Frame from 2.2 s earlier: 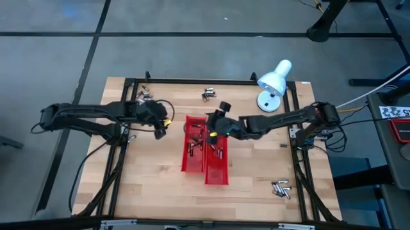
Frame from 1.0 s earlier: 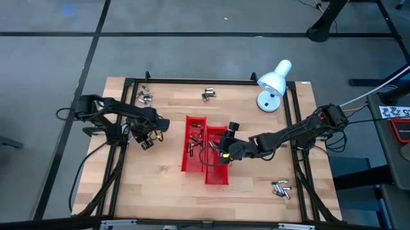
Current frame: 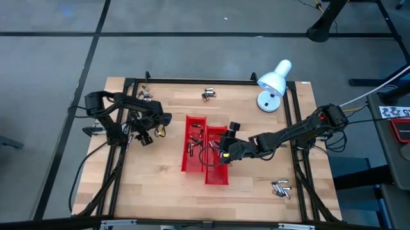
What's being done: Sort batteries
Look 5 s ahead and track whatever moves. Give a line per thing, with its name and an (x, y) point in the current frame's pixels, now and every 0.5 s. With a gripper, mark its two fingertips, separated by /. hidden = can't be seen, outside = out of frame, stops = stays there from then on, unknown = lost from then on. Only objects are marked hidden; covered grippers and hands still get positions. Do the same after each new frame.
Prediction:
silver battery: (131, 139) (131, 139) (131, 140) hidden hidden hidden hidden hidden (209, 151) stops
robot's left gripper: (132, 132)/(135, 138) (128, 133)/(132, 140) (132, 138)/(135, 144) (133, 140)/(134, 141) (144, 128)/(145, 129) (180, 119)/(180, 120) (208, 140)/(208, 142) (215, 147)/(214, 152) (204, 142)/(203, 148) (147, 140)/(149, 145) (138, 150)/(141, 154)
robot's right gripper: (215, 141)/(217, 134) (217, 142)/(219, 135) (218, 141)/(220, 134) (217, 140)/(220, 133) (219, 137)/(221, 130) (228, 127)/(233, 121) (234, 119)/(239, 115) (234, 120)/(239, 115) stops

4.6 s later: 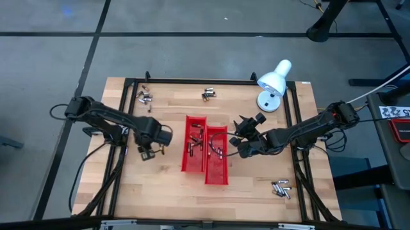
silver battery: (126, 150) (126, 150) (126, 150) (126, 150) (126, 150) (127, 150) hidden hidden hidden hidden (217, 144)
robot's left gripper: (140, 142)/(141, 147) (140, 150)/(142, 154) (133, 147)/(133, 152) (127, 146)/(128, 155) (126, 146)/(125, 155) (125, 148)/(124, 156) (132, 146)/(131, 153) (141, 139)/(143, 145) (186, 127)/(186, 135) (213, 136)/(213, 143) (217, 136)/(218, 144)
robot's right gripper: (234, 121)/(240, 116) (234, 125)/(239, 120) (232, 130)/(236, 124) (232, 130)/(236, 125) (232, 130)/(236, 125) (232, 130)/(236, 125) (232, 131)/(236, 126) (231, 131)/(236, 125) (232, 128)/(237, 123) (236, 124)/(241, 118) (239, 124)/(244, 119)

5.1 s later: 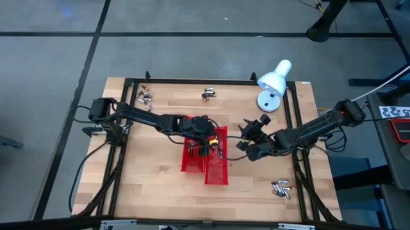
black battery: hidden hidden (284, 146) (284, 146) (284, 146) hidden hidden hidden hidden hidden (197, 134)
robot's left gripper: (218, 136)/(218, 144) (217, 128)/(217, 141) (199, 121)/(200, 135) (193, 129)/(194, 143) (193, 130)/(193, 144) (193, 130)/(193, 144) (191, 129)/(191, 143) (185, 119)/(188, 132) (174, 100)/(181, 110) (166, 96)/(174, 103) (153, 96)/(162, 100)
robot's right gripper: (239, 125)/(243, 120) (242, 132)/(246, 126) (274, 141)/(276, 134) (282, 149)/(284, 143) (284, 151)/(285, 145) (283, 149)/(283, 147) (271, 141)/(271, 139) (248, 127)/(249, 126) (202, 134)/(202, 132) (196, 138)/(196, 136) (196, 136)/(196, 134)

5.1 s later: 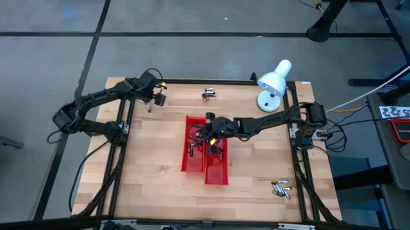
silver battery: (149, 108) (149, 108) (149, 108) hidden hidden (191, 100) hidden hidden hidden (214, 144) (214, 144)
robot's left gripper: (151, 96)/(161, 100) (147, 106)/(157, 110) (146, 107)/(156, 111) (149, 109)/(155, 111) (156, 107)/(157, 107) (185, 97)/(186, 98) (209, 127)/(210, 128) (214, 138)/(215, 139) (215, 138)/(215, 142) (202, 113)/(204, 119) (154, 95)/(155, 99)
robot's right gripper: (196, 137)/(196, 132) (195, 135)/(195, 125) (208, 131)/(208, 123) (229, 126)/(230, 118) (241, 126)/(243, 119) stops

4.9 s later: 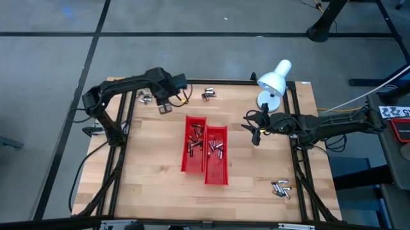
silver battery: (147, 100) (147, 100) hidden hidden hidden hidden (213, 132) hidden hidden (211, 157) (211, 157)
robot's left gripper: (159, 95)/(161, 99) (149, 96)/(150, 102) (148, 97)/(149, 103) (147, 101)/(147, 104) (155, 100)/(155, 101) (186, 97)/(186, 98) (212, 128)/(212, 129) (219, 144)/(219, 145) (218, 146)/(217, 150) (216, 141)/(214, 148) (214, 139)/(212, 146)
robot's right gripper: (241, 125)/(243, 118) (242, 125)/(244, 119) (241, 125)/(244, 119) (241, 125)/(244, 119) (241, 125)/(244, 119) (241, 125)/(244, 118) (241, 125)/(244, 118) (242, 124)/(244, 118) (242, 130)/(242, 123) (245, 152)/(245, 145) (275, 181)/(276, 175)

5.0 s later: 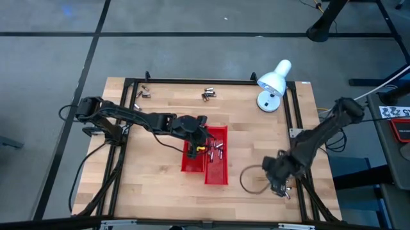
robot's left gripper: (214, 139)/(212, 146) (214, 139)/(212, 146) (214, 139)/(212, 147) (214, 139)/(212, 146) (203, 139)/(202, 147) (198, 146)/(197, 154) (192, 144)/(192, 152) (193, 142)/(193, 150) (199, 143)/(198, 151) stops
robot's right gripper: (275, 181)/(276, 175) (285, 188)/(286, 181) (284, 185)/(285, 178) (285, 179)/(285, 177) (265, 169)/(266, 167) (225, 158)/(225, 157) (217, 152)/(218, 148) (216, 154)/(216, 147) (241, 169)/(242, 162) (265, 197)/(267, 191) (275, 199)/(277, 194)

